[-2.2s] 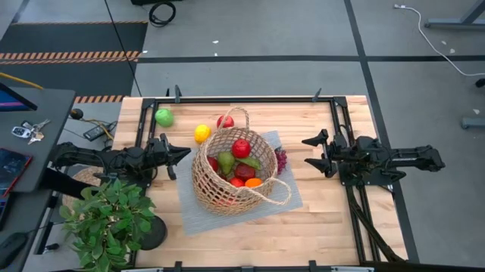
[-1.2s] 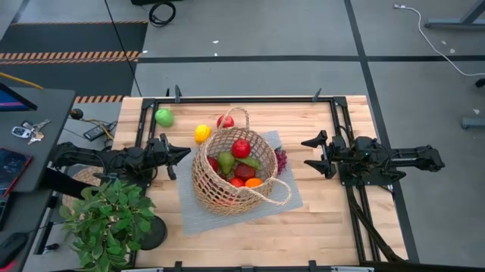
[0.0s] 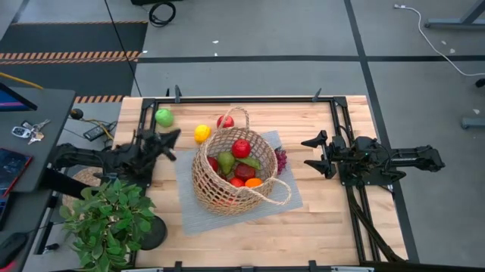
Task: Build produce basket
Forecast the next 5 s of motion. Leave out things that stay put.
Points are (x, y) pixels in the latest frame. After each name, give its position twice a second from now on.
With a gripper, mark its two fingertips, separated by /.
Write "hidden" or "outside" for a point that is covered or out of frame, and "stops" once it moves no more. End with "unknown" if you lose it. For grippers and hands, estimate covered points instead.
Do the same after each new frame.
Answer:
yellow bell pepper: (202, 134) (202, 134) (202, 134) (202, 134) (202, 134) (201, 136) (198, 139) (195, 142) (192, 143) (196, 142) (197, 141)
robot's left gripper: (179, 129)/(179, 129) (158, 116)/(158, 116) (175, 128)/(179, 129) (179, 125)/(190, 128) (191, 119)/(202, 124) (198, 125)/(206, 132) (201, 129)/(209, 136) (198, 134)/(205, 141) (201, 134)/(204, 137) (197, 126)/(203, 132) (190, 129)/(199, 138)

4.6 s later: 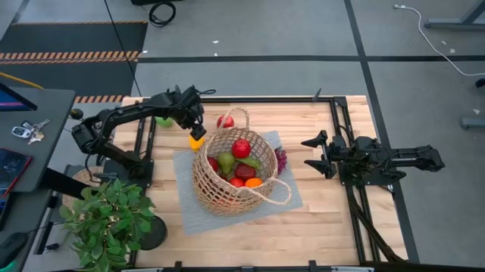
yellow bell pepper: (196, 141) (197, 141) (197, 141) (198, 140) (198, 138) (196, 138) (192, 137) (187, 137) (184, 139) (181, 140) (178, 142)
robot's left gripper: (194, 126)/(201, 132) (190, 130)/(198, 139) (188, 128)/(196, 138) (191, 136)/(199, 144) (193, 135)/(201, 142) (192, 137)/(199, 143) (191, 135)/(196, 139) (186, 131)/(192, 136) (173, 124)/(184, 131) (177, 130)/(189, 135) (168, 133)/(178, 140)

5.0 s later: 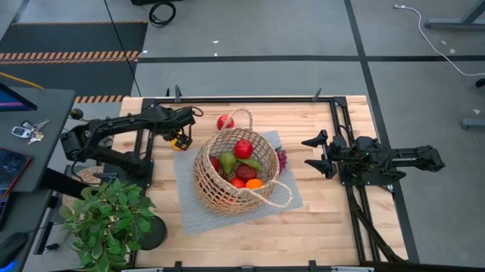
yellow bell pepper: (178, 142) (176, 139) (177, 140) (179, 141) (179, 142) (180, 139) (185, 126) (195, 99) (206, 95) (220, 123) (229, 134)
robot's left gripper: (168, 133)/(178, 140) (167, 132)/(177, 140) (169, 130)/(182, 140) (170, 132)/(184, 143) (172, 137)/(184, 149) (174, 138)/(184, 147) (183, 119)/(193, 129) (199, 85)/(210, 96) (207, 86)/(216, 101) (226, 119)/(226, 138) (236, 129)/(230, 137)

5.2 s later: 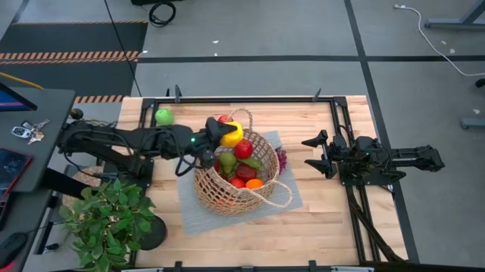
yellow bell pepper: (231, 134) (228, 118) (234, 129) (239, 141) (245, 152) (252, 141) (255, 143) (255, 150) (254, 152) (256, 161) (259, 164)
robot's left gripper: (236, 127)/(231, 136) (228, 110)/(238, 124) (237, 147)/(241, 156) (237, 156)/(238, 166) (248, 149)/(251, 162) (251, 133)/(254, 150) (256, 135)/(249, 149) (257, 143)/(247, 156) (249, 149)/(244, 166) (248, 148)/(245, 168) (250, 138)/(248, 159)

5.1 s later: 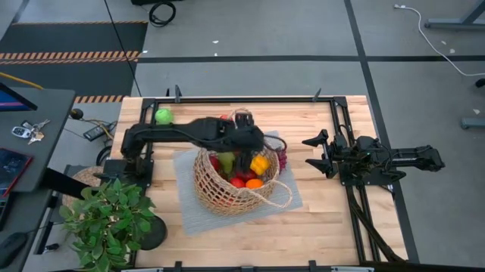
green apple: (164, 118) (164, 118) (164, 118) (164, 118) (164, 118) (166, 119) (173, 123) (180, 127) (176, 124) stops
robot's left gripper: (253, 131)/(253, 152) (217, 88)/(225, 108) (195, 83)/(208, 99) (179, 99)/(193, 109) (161, 109)/(177, 114) (158, 108)/(175, 111) (169, 120)/(185, 125) (171, 117)/(187, 123) (166, 119)/(182, 124) (164, 116)/(178, 125) (164, 115)/(177, 125)

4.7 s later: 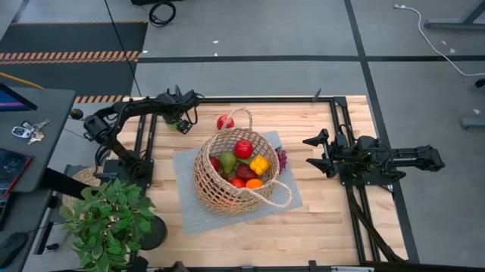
green apple: (174, 122) (179, 126) (183, 130) (185, 130) (190, 126) (199, 118) (205, 112) (211, 116) (217, 120) (229, 125) (235, 133)
robot's left gripper: (163, 114)/(177, 124) (166, 117)/(178, 128) (175, 123)/(185, 134) (178, 126)/(187, 136) (183, 123)/(194, 132) (188, 116)/(198, 124) (199, 110)/(204, 119) (206, 113)/(205, 123) (215, 115)/(210, 128) (224, 113)/(225, 134) (231, 120)/(232, 139)

